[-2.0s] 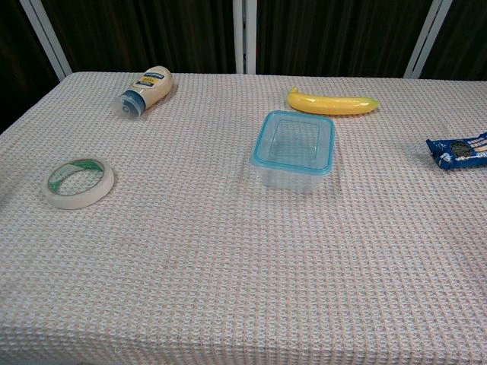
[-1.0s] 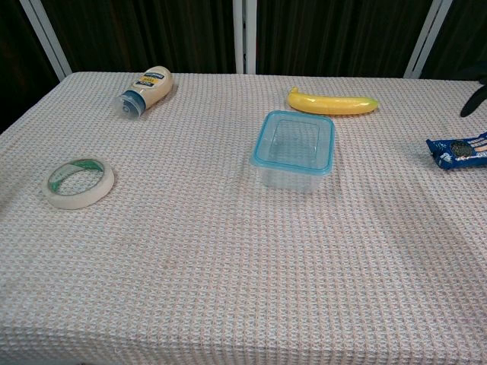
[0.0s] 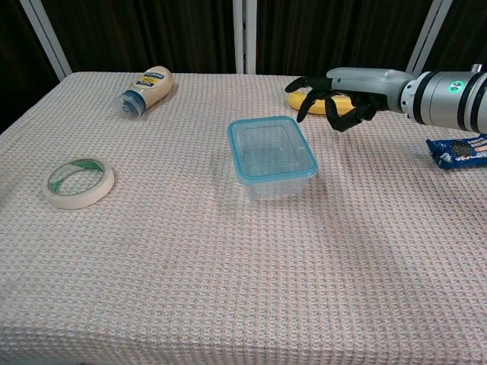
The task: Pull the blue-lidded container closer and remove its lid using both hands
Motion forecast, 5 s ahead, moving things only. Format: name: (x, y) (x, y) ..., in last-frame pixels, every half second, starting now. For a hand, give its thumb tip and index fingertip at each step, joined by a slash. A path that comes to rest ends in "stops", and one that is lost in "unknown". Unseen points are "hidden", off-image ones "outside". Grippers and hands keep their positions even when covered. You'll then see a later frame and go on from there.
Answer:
clear plastic container: (272, 160) (272, 160) (274, 159) (287, 154) (302, 151) (307, 150) (298, 165) (294, 196) (294, 195) (296, 195) (302, 193)
translucent blue lid: (272, 149) (272, 149) (274, 148) (287, 143) (303, 141) (309, 140) (299, 156) (295, 189) (296, 189) (297, 188) (303, 186)
left robot hand: outside outside outside outside outside outside outside outside (129, 197)/(201, 103) (229, 216)/(299, 140) (252, 210)/(309, 141)
right robot hand: (329, 100)/(299, 120) (258, 106)/(224, 130) (214, 145)/(198, 169) (285, 147)/(274, 167) (346, 126)/(325, 113) (356, 141)/(334, 108) (324, 140)/(304, 132) (341, 170)/(311, 161) (405, 114)/(371, 95) (471, 98)/(434, 71) (476, 111)/(437, 83)

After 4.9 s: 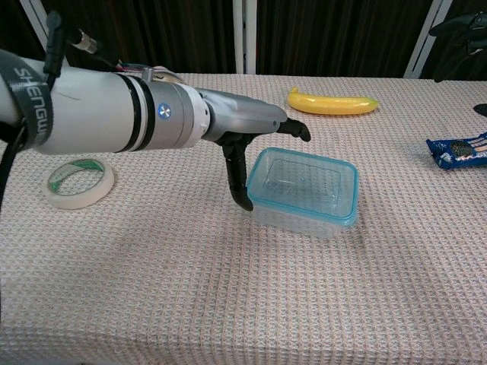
clear plastic container: (301, 193) (304, 193) (304, 190) (303, 187) (303, 186) (303, 186) (300, 184) (299, 183) (299, 184) (297, 183) (295, 184)
translucent blue lid: (303, 186) (305, 186) (306, 182) (304, 178) (304, 177) (304, 176) (301, 173) (300, 170) (301, 170) (298, 168) (296, 169)
left robot hand: (250, 208)/(308, 139) (260, 217)/(313, 148) (269, 216)/(312, 149) (271, 213)/(309, 146) (271, 212)/(309, 146) (271, 213)/(309, 146) (268, 212)/(306, 146) (266, 213)/(305, 146) (266, 213)/(305, 146) (264, 212)/(303, 145) (261, 213)/(302, 146)
right robot hand: (476, 108)/(437, 80) (476, 124)/(436, 96) (429, 170)/(397, 145) (371, 213)/(334, 169) (350, 217)/(317, 173) (343, 216)/(315, 174) (339, 207)/(316, 166) (339, 199)/(318, 158) (336, 198)/(316, 157) (333, 193)/(323, 159) (332, 189)/(325, 155)

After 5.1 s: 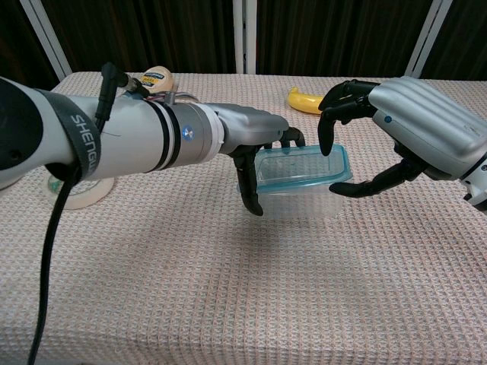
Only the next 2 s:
clear plastic container: (294, 184) (298, 191) stops
translucent blue lid: (295, 169) (297, 170) (293, 152) (299, 129) (347, 110)
left robot hand: (260, 214)/(302, 146) (260, 216)/(306, 148) (253, 207)/(305, 135) (212, 178)/(264, 99) (137, 123)/(173, 36)
right robot hand: (332, 188)/(326, 154) (333, 176)/(334, 151) (329, 166)/(335, 158) (333, 148)/(348, 143) (375, 125)/(389, 121)

